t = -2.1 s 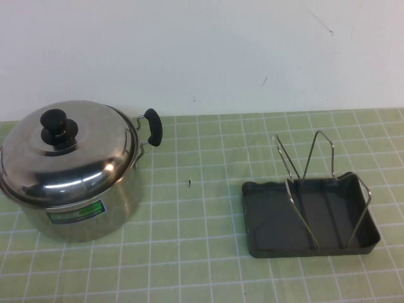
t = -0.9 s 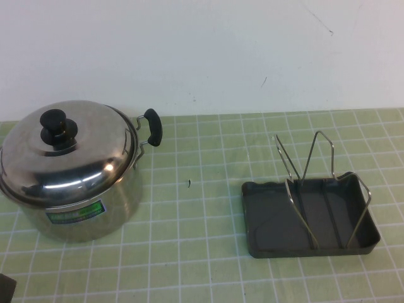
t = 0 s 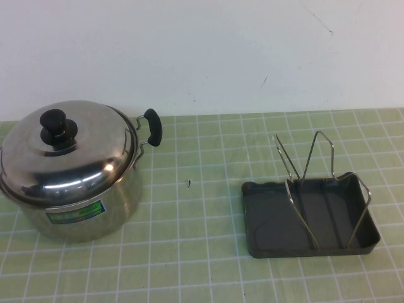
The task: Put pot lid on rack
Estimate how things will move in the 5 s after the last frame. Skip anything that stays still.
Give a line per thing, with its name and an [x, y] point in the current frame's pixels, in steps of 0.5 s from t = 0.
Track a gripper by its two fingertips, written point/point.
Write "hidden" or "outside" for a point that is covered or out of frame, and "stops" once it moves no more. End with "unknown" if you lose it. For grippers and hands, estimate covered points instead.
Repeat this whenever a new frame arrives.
steel pot lid with black knob: [66, 153] [66, 153] [66, 153] [66, 153] [66, 153] [71, 147] [113, 141] [190, 211] [210, 194] [230, 178] [250, 161]
robot's left gripper: outside outside outside [6, 92]/[55, 94] [44, 112]/[80, 109] [39, 90]/[60, 88] [110, 76]/[128, 81] [189, 108]/[202, 127] [224, 98]/[238, 107] [213, 87]/[228, 94] [234, 98]/[249, 106]
robot's right gripper: outside outside outside outside outside outside outside outside [340, 190]/[353, 187] [303, 183]/[319, 184] [263, 161]/[271, 160]

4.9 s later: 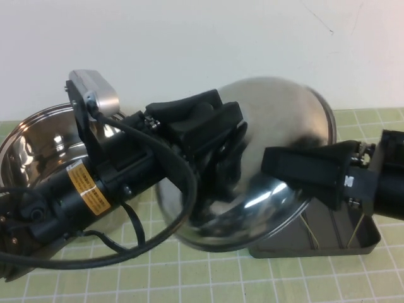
steel pot lid with black knob: [246, 164] [267, 149] [287, 134] [305, 131] [313, 169] [329, 174] [323, 172] stops
robot's left gripper: [235, 100]/[250, 108] [235, 101]/[259, 116] [148, 92]/[152, 93] [136, 150]/[136, 151] [134, 166]/[134, 166] [55, 135]/[55, 135] outside [17, 287]/[17, 287] stops
robot's right gripper: [264, 161]/[277, 160] [263, 136]/[267, 133] [297, 117]/[303, 113] [288, 144]/[293, 140] [284, 147]/[306, 130] [378, 82]/[382, 78] outside outside outside outside outside

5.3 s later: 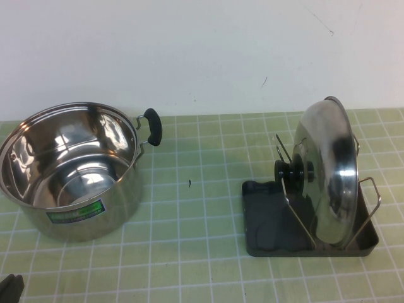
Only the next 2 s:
robot's left gripper: [17, 287]/[18, 287] [17, 287]/[18, 287] [17, 287]/[18, 287] outside outside

